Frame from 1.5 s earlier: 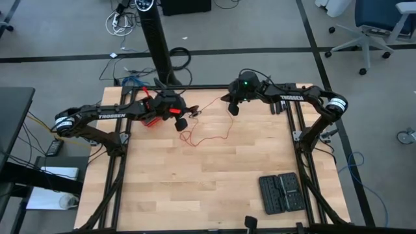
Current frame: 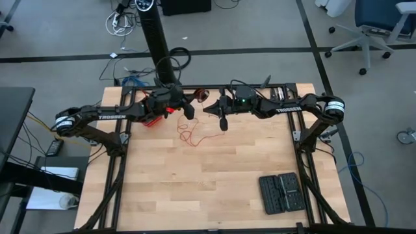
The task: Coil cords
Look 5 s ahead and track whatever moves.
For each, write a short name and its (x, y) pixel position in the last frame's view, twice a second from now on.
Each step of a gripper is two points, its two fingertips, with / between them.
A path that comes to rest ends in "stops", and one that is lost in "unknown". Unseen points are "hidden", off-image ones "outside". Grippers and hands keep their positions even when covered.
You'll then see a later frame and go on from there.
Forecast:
black wire spool: (202, 96) (203, 99) (203, 102) (202, 106) (204, 104) (205, 102) (205, 102) (205, 103) (204, 103) (196, 109) (194, 115)
robot's left gripper: (196, 95)/(196, 95) (200, 93)/(200, 93) (200, 101)/(200, 101) (196, 107)/(196, 107) (198, 103)/(198, 103) (199, 102)/(199, 102) (200, 101)/(200, 101) (200, 101)/(200, 101) (200, 102)/(200, 102) (192, 108)/(192, 108) (189, 114)/(189, 114)
robot's right gripper: (204, 111)/(204, 110) (205, 109)/(205, 109) (211, 103)/(211, 103) (215, 111)/(215, 108) (209, 120)/(209, 115) (207, 121)/(207, 116) (206, 120)/(206, 115) (206, 120)/(205, 116) (207, 115)/(207, 115) (211, 107)/(211, 107) (213, 100)/(213, 99)

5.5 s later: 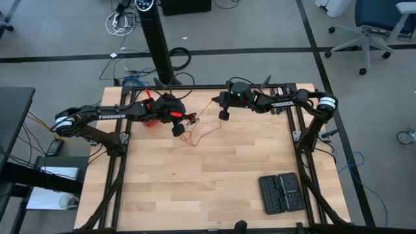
black wire spool: (192, 119) (192, 117) (194, 111) (200, 98) (204, 91) (208, 96) (207, 106) (202, 115) (209, 114) (214, 113) (213, 112)
robot's left gripper: (188, 118)/(188, 118) (186, 118)/(186, 118) (189, 114)/(189, 114) (195, 100)/(195, 100) (199, 92)/(199, 92) (204, 96)/(204, 96) (203, 108)/(203, 108) (197, 114)/(197, 114) (201, 113)/(201, 113) (208, 112)/(208, 112) (208, 111)/(208, 111)
robot's right gripper: (212, 99)/(212, 99) (211, 99)/(211, 99) (206, 102)/(206, 102) (201, 109)/(201, 109) (201, 111)/(201, 111) (209, 106)/(209, 106) (212, 108)/(212, 106) (218, 112)/(218, 110) (213, 116)/(213, 114) (213, 117)/(213, 115) (217, 118)/(217, 115)

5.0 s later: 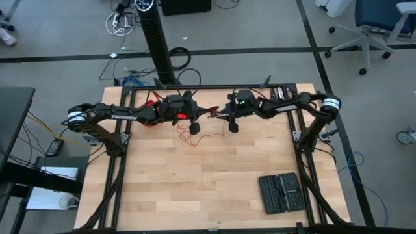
black wire spool: (213, 112) (213, 111) (213, 110) (213, 109) (214, 108) (212, 109) (210, 108) (207, 106) (206, 104) (208, 101) (211, 97)
robot's left gripper: (208, 111)/(208, 111) (207, 108)/(207, 108) (206, 111)/(206, 111) (207, 108)/(207, 109) (208, 108)/(208, 108) (207, 109)/(207, 109) (206, 109)/(206, 109) (198, 109)/(198, 109) (199, 104)/(199, 104) (204, 97)/(204, 97) (206, 96)/(206, 96)
robot's right gripper: (217, 118)/(217, 115) (217, 125)/(216, 122) (215, 118)/(215, 116) (216, 112)/(216, 110) (217, 113)/(217, 111) (217, 113)/(217, 111) (217, 112)/(217, 112) (220, 103)/(220, 103) (204, 106)/(204, 106) (203, 108)/(203, 107) (210, 114)/(210, 111)

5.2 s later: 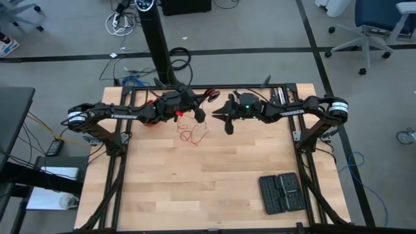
robot's right gripper: (212, 116)/(212, 113) (211, 120)/(211, 117) (205, 120)/(205, 115) (203, 118)/(203, 114) (203, 116)/(203, 116) (214, 105)/(214, 105) (228, 91)/(228, 91) (217, 99)/(217, 99) (206, 101)/(206, 101) (212, 111)/(212, 109) (212, 114)/(212, 111)

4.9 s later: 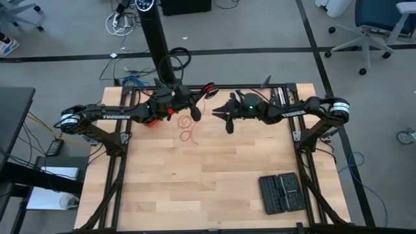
black wire spool: (210, 91) (210, 90) (210, 89) (209, 90) (207, 96) (205, 103) (208, 99) (211, 96) (214, 95) (215, 92) (214, 89)
robot's left gripper: (205, 92)/(205, 92) (206, 90)/(206, 90) (206, 89)/(206, 89) (206, 89)/(206, 89) (206, 91)/(206, 91) (200, 102)/(200, 102) (199, 98)/(199, 98) (206, 95)/(206, 95) (207, 94)/(207, 94) (210, 92)/(210, 92) (210, 90)/(210, 90)
robot's right gripper: (212, 114)/(212, 111) (207, 118)/(207, 115) (203, 116)/(203, 113) (201, 114)/(201, 111) (204, 111)/(204, 111) (213, 99)/(213, 98) (209, 103)/(209, 103) (208, 102)/(208, 102) (208, 106)/(208, 104) (211, 110)/(211, 108) (212, 112)/(212, 111)

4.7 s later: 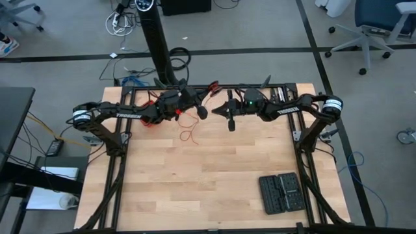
black wire spool: (214, 89) (214, 89) (215, 91) (217, 91) (217, 87) (217, 87) (218, 88) (218, 90) (218, 90) (218, 91) (214, 99)
robot's left gripper: (210, 90)/(210, 90) (210, 91)/(210, 91) (210, 91)/(210, 91) (213, 93)/(213, 93) (214, 89)/(214, 89) (213, 89)/(213, 89) (214, 91)/(214, 91) (214, 92)/(214, 92) (214, 92)/(214, 92) (214, 93)/(214, 93) (209, 99)/(209, 99)
robot's right gripper: (212, 112)/(212, 111) (212, 114)/(212, 112) (210, 124)/(210, 122) (209, 126)/(209, 123) (206, 120)/(206, 117) (208, 118)/(208, 115) (209, 114)/(209, 111) (208, 116)/(208, 111) (205, 116)/(205, 112) (207, 112)/(207, 111) (217, 103)/(217, 103)

